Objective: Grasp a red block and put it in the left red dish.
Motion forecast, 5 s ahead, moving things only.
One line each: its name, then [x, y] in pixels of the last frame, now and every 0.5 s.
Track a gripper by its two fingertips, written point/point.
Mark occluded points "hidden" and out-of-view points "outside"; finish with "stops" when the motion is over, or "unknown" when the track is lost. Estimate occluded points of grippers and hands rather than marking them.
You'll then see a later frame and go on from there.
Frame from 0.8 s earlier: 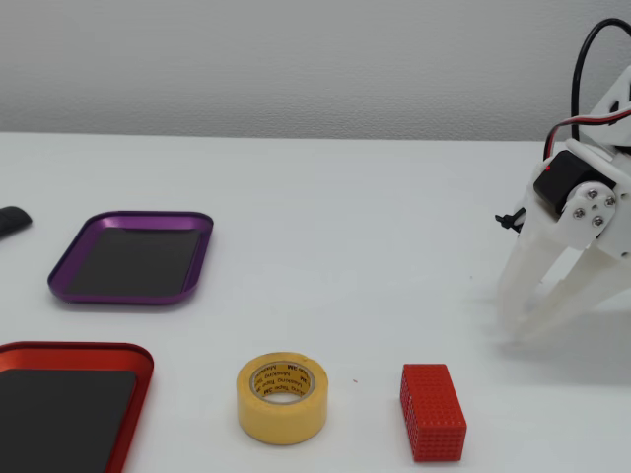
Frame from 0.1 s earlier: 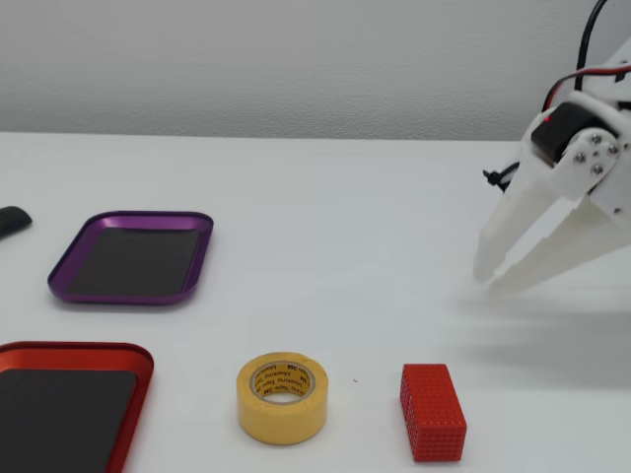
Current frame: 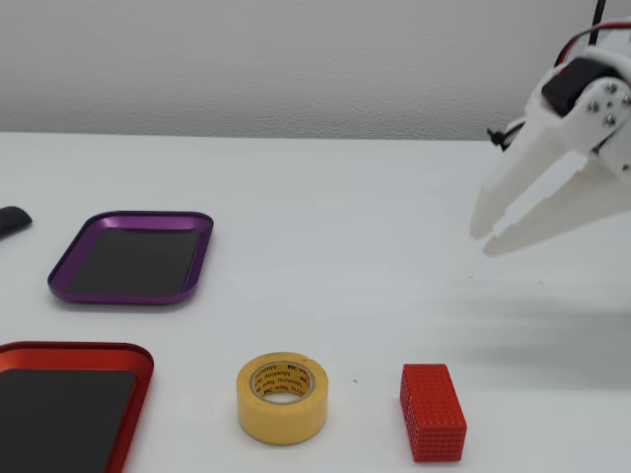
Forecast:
red block: [433, 412] [433, 412] [433, 412] [433, 412] [433, 412] [469, 407] [415, 328] [264, 230] [105, 355] [53, 419] [46, 445]
white robot gripper: [475, 236]/[486, 251] [412, 267]/[490, 271] [358, 342]/[485, 348] [381, 397]/[498, 405] [388, 422]/[501, 424] [445, 432]/[503, 419] [393, 353]/[451, 345] [240, 244]/[301, 273] [72, 375]/[137, 386] [16, 444]/[85, 447] [39, 375]/[130, 387]

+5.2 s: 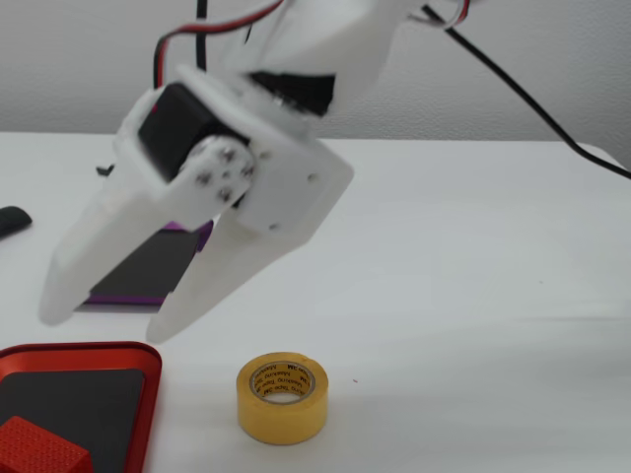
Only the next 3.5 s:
white robot gripper: [49, 321]/[153, 340] [279, 106]/[362, 160] [408, 128]/[461, 183] [419, 278]/[463, 309] [430, 288]/[488, 333] [500, 334]/[511, 343] stops

